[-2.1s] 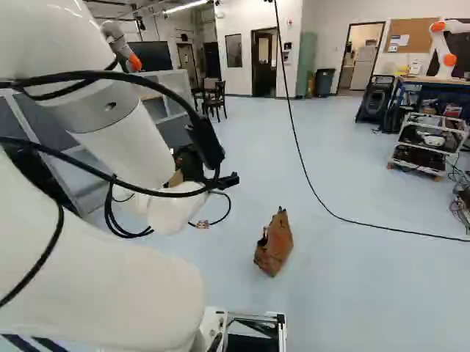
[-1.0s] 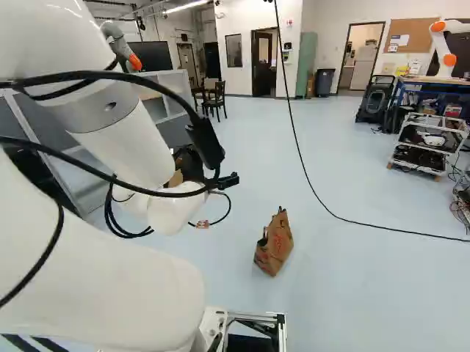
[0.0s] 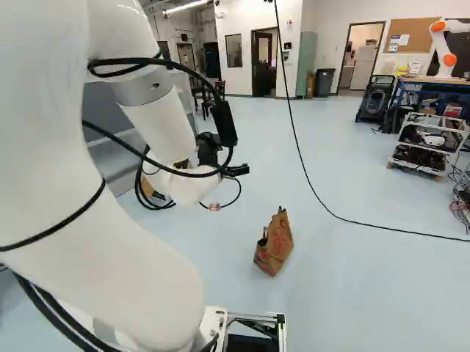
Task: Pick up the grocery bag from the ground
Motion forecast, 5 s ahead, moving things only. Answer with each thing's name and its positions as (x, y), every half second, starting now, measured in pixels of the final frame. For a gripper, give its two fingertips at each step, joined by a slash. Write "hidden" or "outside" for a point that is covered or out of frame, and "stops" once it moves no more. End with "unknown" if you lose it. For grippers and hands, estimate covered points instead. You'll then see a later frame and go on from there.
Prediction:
robot's right gripper: (216, 165)/(246, 166) (224, 159)/(253, 161) (234, 155)/(261, 158) (245, 155)/(271, 160) (254, 161)/(279, 167) (259, 171)/(282, 179) (262, 180)/(283, 190) (262, 189)/(282, 200) (265, 193)/(283, 205) (265, 198)/(283, 210) (264, 202)/(282, 214)

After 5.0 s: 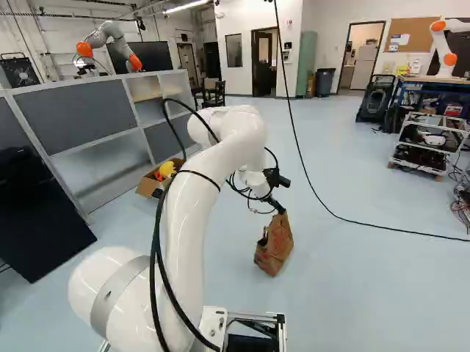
brown paper grocery bag: (274, 245) (274, 245) (274, 245) (274, 245) (274, 245) (274, 245) (273, 245) (272, 244) (272, 241) (271, 237) (271, 233)
robot's right gripper: (264, 202)/(282, 214) (264, 207)/(282, 219) (264, 212)/(281, 224) (262, 219)/(279, 231) (261, 223)/(278, 236) (261, 227)/(278, 240) (264, 230)/(275, 239) (269, 235)/(270, 235) (269, 232)/(270, 232) (270, 228)/(270, 228) (270, 224)/(271, 224)

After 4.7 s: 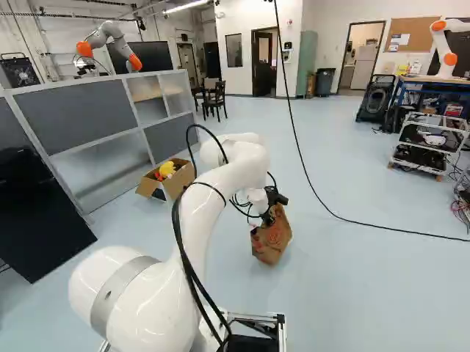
brown paper grocery bag: (271, 236) (270, 232) (272, 227) (272, 223) (272, 219) (272, 213) (273, 208) (273, 203) (274, 198) (273, 193) (272, 190)
robot's right gripper: (270, 226)/(270, 227) (270, 222)/(271, 222) (270, 218)/(271, 218) (271, 213)/(271, 214) (271, 209)/(272, 209) (271, 204)/(272, 204) (271, 199)/(272, 199) (272, 194)/(272, 194) (272, 188)/(273, 189) (271, 184)/(272, 184) (270, 181)/(270, 181)

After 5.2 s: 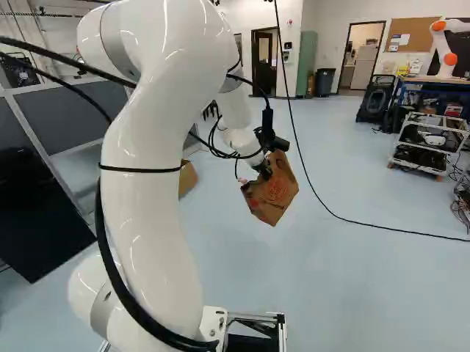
brown paper grocery bag: (271, 189) (269, 189) (267, 188) (262, 184) (254, 179) (246, 174) (237, 173) (227, 172) (225, 172) stops
robot's right gripper: (269, 179)/(270, 180) (267, 179)/(268, 180) (266, 179)/(267, 179) (262, 177)/(263, 177) (254, 174)/(255, 174) (241, 172)/(242, 172) (229, 172)/(230, 172) (222, 173)/(223, 173) stops

